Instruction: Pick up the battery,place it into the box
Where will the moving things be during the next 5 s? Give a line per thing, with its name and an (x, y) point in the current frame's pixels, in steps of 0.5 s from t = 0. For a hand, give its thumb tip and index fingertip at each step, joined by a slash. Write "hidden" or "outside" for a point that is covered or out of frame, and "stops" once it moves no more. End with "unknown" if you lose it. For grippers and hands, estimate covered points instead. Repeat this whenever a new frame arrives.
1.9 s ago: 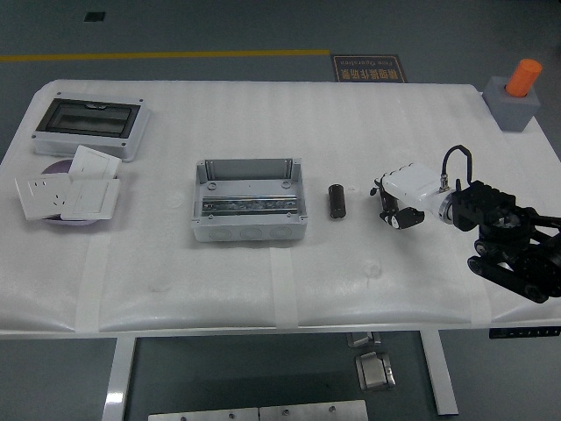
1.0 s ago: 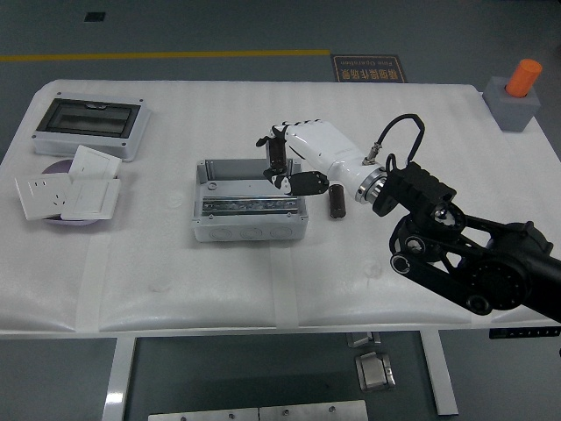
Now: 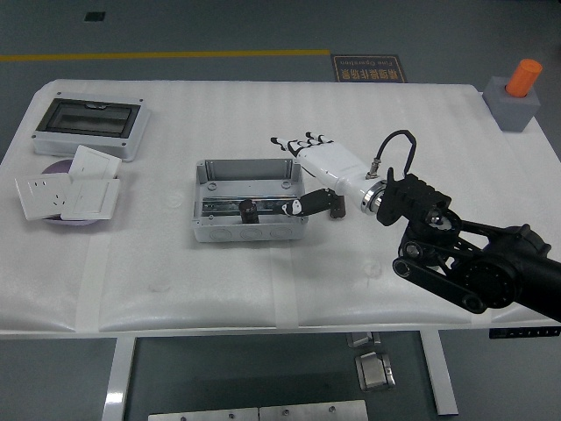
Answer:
white and black robot hand: (274, 209)/(273, 139) (333, 218)/(332, 157) (335, 222)/(335, 168) (330, 225)/(330, 178) (333, 222)/(331, 183) (331, 213)/(331, 176) (334, 214)/(332, 181) (335, 215)/(333, 184) (334, 214)/(332, 183) (334, 217)/(331, 182) (335, 222)/(331, 181)

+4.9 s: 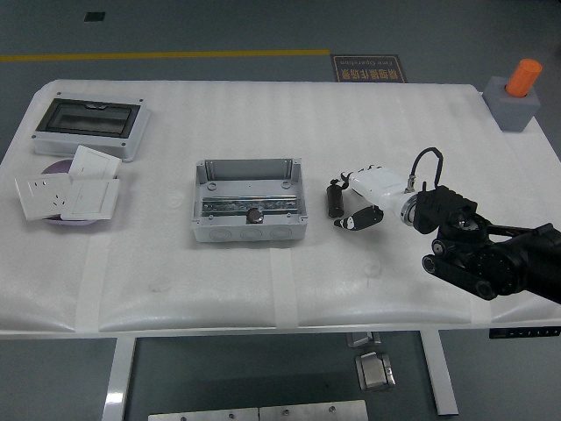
dark cylindrical battery: (335, 201) (336, 201) (336, 201) (337, 203) (337, 206) (301, 180) (277, 173) (273, 196) (272, 213) stops
white and black robot hand: (335, 223)/(331, 182) (333, 220)/(330, 175) (334, 223)/(331, 179) (334, 223)/(332, 187) (334, 220)/(330, 194) (299, 200)/(295, 163) (277, 195)/(271, 152) (272, 208)/(267, 157) (280, 196)/(283, 126) (340, 161)/(360, 91) (398, 119)/(433, 55)

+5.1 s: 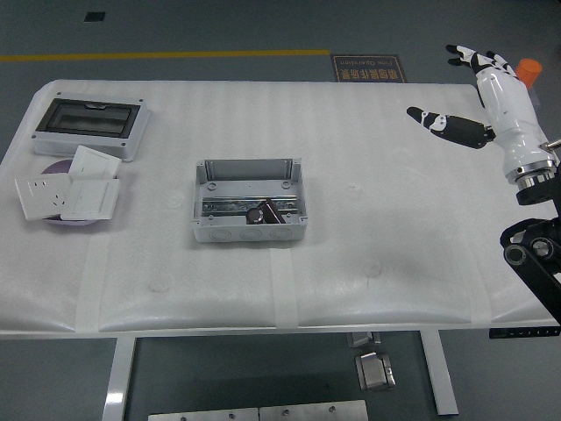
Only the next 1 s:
white and black robot hand: (408, 111)/(447, 48) (420, 102)/(460, 46) (429, 102)/(464, 54)

